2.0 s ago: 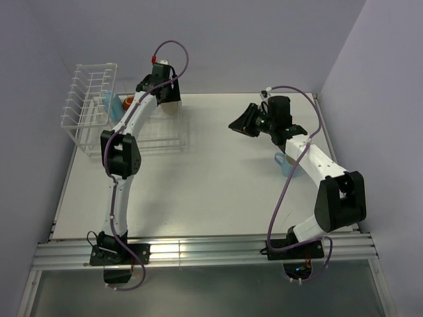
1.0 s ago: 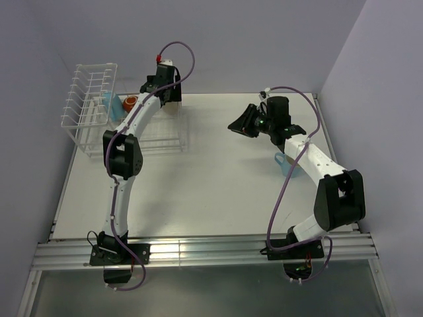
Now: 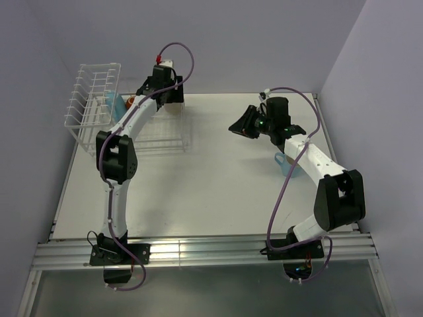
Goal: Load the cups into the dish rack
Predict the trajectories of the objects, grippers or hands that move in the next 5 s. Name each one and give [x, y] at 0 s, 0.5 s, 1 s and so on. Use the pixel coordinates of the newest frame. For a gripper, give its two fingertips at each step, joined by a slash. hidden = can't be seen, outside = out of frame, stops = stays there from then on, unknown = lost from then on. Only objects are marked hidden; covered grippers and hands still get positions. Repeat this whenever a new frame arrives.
light blue mug: [290, 165] [290, 165] [290, 165] [290, 165] [290, 165] [290, 165] [290, 165] [290, 165] [291, 166] [290, 166] [271, 158]
robot's left gripper: [161, 98]/[180, 98] [166, 92]/[186, 92] [158, 81]/[180, 81] [115, 90]/[143, 85] [134, 117]/[157, 115] [139, 116]/[162, 114] [141, 117]/[164, 116] [146, 119]/[168, 118] [146, 119]/[168, 118] [146, 119]/[168, 118] [155, 123]/[175, 121]
robot's right gripper: [229, 129]/[232, 130] [230, 129]/[233, 131] [230, 131]/[234, 132] [256, 131]/[264, 134] [290, 151]/[298, 156] [289, 156]/[296, 160] [285, 156]/[294, 161] [285, 159]/[292, 163] [282, 162]/[287, 164] [284, 161]/[286, 162] [267, 153]/[268, 153]

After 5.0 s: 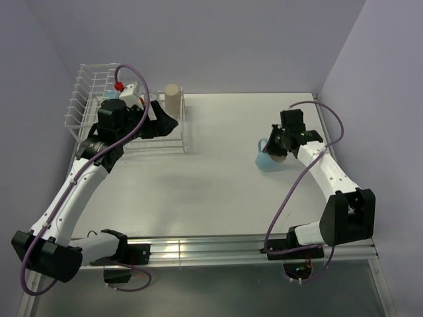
light blue mug: [270, 157] [232, 134] [215, 124] [209, 122] [205, 124] [204, 126] [202, 126] [197, 122] [181, 112] [165, 98] [159, 104]
robot's left gripper: [157, 124]/[177, 122] [178, 134]/[191, 133] [189, 126]/[198, 130] [197, 122]/[200, 130] [201, 129]/[201, 136] [199, 131]/[201, 137] [195, 131]/[200, 135] [189, 128]/[197, 132] [174, 122]/[185, 122] [151, 107]/[168, 102] [148, 110]/[168, 106]
robot's right gripper: [264, 151]/[265, 151] [233, 127]/[234, 128] [221, 117]/[222, 117] [217, 115]/[217, 115] [212, 117]/[212, 118] [211, 119]/[211, 119] [211, 118]/[212, 121] [213, 117]/[215, 121] [218, 117]/[221, 120] [224, 122]/[229, 125] [226, 125]/[231, 127]

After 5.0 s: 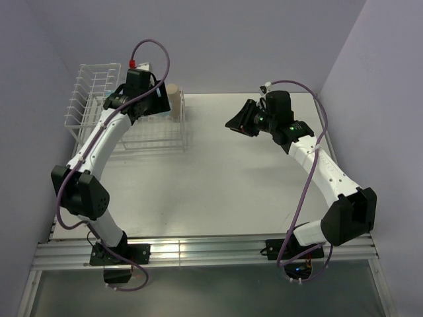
light blue mug: [159, 104] [165, 111] [168, 117] [170, 122] [170, 124] [170, 125] stops
robot's left gripper: [148, 110]/[168, 106] [154, 114]/[173, 112] [158, 116]/[176, 115] [160, 122]/[178, 121] [160, 123]/[178, 122] [160, 124]/[178, 122] [160, 123]/[178, 122] [155, 113]/[175, 112] [155, 111]/[174, 109] [138, 96]/[164, 93] [139, 130]/[162, 132]
robot's right gripper: [226, 125]/[231, 127] [227, 126]/[231, 129] [227, 128]/[231, 130] [227, 128]/[231, 130] [227, 129]/[231, 131] [227, 129]/[231, 131] [227, 130]/[231, 132] [227, 130]/[231, 133] [227, 132]/[232, 134] [230, 133]/[239, 136] [251, 129]/[269, 131]

